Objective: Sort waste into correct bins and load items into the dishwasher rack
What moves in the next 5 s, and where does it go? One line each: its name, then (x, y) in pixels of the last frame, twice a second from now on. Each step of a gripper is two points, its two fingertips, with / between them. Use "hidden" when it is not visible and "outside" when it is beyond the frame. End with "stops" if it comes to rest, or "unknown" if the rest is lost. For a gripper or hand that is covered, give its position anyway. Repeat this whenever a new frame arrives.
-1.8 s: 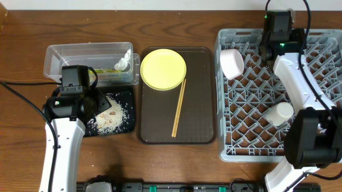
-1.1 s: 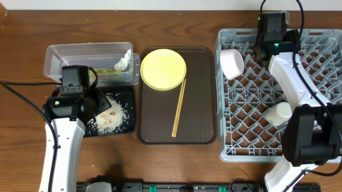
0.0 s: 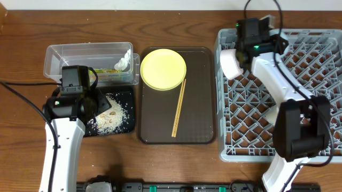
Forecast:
light blue bowl: (277, 44) (266, 56) hidden (265, 58) stops
wooden chopstick: (180, 108) (180, 108) (180, 108) (180, 108) (180, 108) (180, 108) (180, 108) (180, 108) (183, 109) (187, 109) (189, 109)
wooden chopstick: (178, 108) (178, 108) (178, 108) (178, 108) (178, 108) (178, 108) (178, 108) (178, 108) (180, 109) (185, 107) (185, 105)
robot's right gripper: (280, 45)/(285, 43) (259, 53)/(275, 47) (213, 69)/(229, 63) (183, 97)/(196, 93) (179, 107)/(192, 104) (181, 107)/(194, 104) (179, 106)/(192, 104) (179, 108)/(192, 105) (182, 110)/(196, 108) (187, 106)/(201, 104) (190, 105)/(204, 103)

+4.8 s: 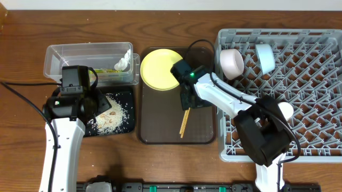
wooden chopstick: (189, 109) (189, 109) (189, 109) (189, 110) (194, 110) (207, 104) (220, 97) (231, 103) (232, 118) (231, 124) (231, 124)
wooden chopstick: (187, 106) (183, 105) (180, 105) stops
robot's right gripper: (190, 105)/(204, 103) (189, 106)/(204, 103) (183, 106)/(197, 103) (190, 101)/(204, 100) (192, 112)/(200, 111) (197, 109)/(197, 109) (210, 91)/(210, 91) (235, 98)/(235, 98) (229, 104)/(237, 104) (207, 75)/(219, 74) (177, 104)/(187, 101)

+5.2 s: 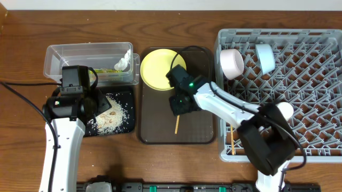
wooden chopstick: (180, 105) (186, 106) (199, 98) (232, 98) (232, 120) (231, 124) stops
yellow plate: (163, 69) (163, 69) (163, 69) (163, 69) (163, 69) (163, 69) (163, 69) (163, 69) (164, 84) (203, 76) (233, 79)
robot's right gripper: (175, 109)/(185, 107) (185, 111)/(188, 110) (197, 105)/(197, 105) (233, 102)/(233, 102) (231, 110)/(233, 109) (225, 98)/(232, 98) (196, 56)/(209, 54) (179, 74)/(190, 72) (186, 77)/(186, 77) (225, 64)/(225, 64) (286, 62)/(286, 62)

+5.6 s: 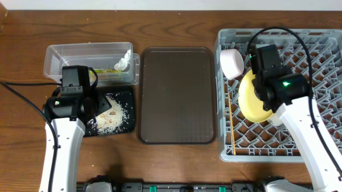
robot's left gripper: (88, 110)/(103, 102) (86, 111)/(105, 101) (97, 115)/(121, 109) (89, 122)/(117, 117) (85, 130)/(114, 126) stops
robot's right gripper: (277, 80)/(278, 79) (250, 75)/(268, 72) (253, 80)/(282, 81) (257, 96)/(287, 96) (256, 116)/(287, 117) (257, 112)/(289, 112) (254, 107)/(287, 103) (249, 108)/(280, 104) (245, 111)/(275, 106) stops

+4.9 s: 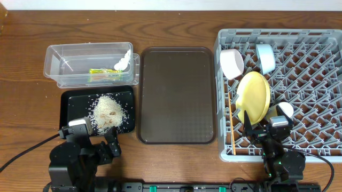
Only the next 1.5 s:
robot's left gripper: (85, 133)/(114, 128) (91, 117)/(117, 113) (92, 111)/(118, 107) (92, 111)/(118, 107)

